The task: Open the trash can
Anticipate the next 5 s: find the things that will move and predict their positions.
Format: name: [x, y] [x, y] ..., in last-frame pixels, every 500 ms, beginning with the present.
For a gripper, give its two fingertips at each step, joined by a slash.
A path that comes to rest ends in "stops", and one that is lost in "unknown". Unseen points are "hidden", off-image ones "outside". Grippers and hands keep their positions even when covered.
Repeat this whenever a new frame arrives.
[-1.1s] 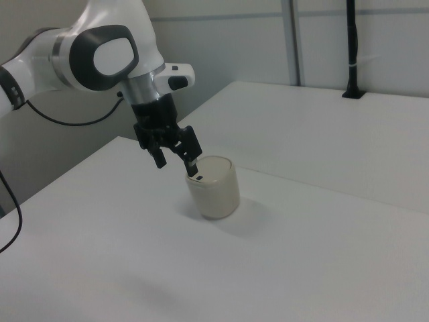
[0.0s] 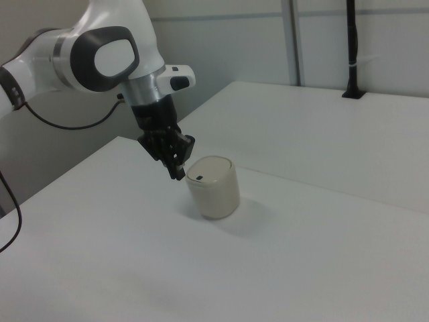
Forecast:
small cream trash can: [213, 187] [213, 187] [213, 187] [213, 187] [213, 187] [213, 187] [213, 187] [213, 181] stops
gripper: [183, 178]/[177, 177] [182, 177]/[181, 177] [193, 175]/[193, 175] [200, 176]/[200, 176] [206, 170]/[206, 170] [204, 177]/[203, 177] [203, 172]/[203, 172] [188, 137]/[188, 137] [165, 158]/[164, 158] [171, 178]/[171, 178] [179, 174]/[177, 173]

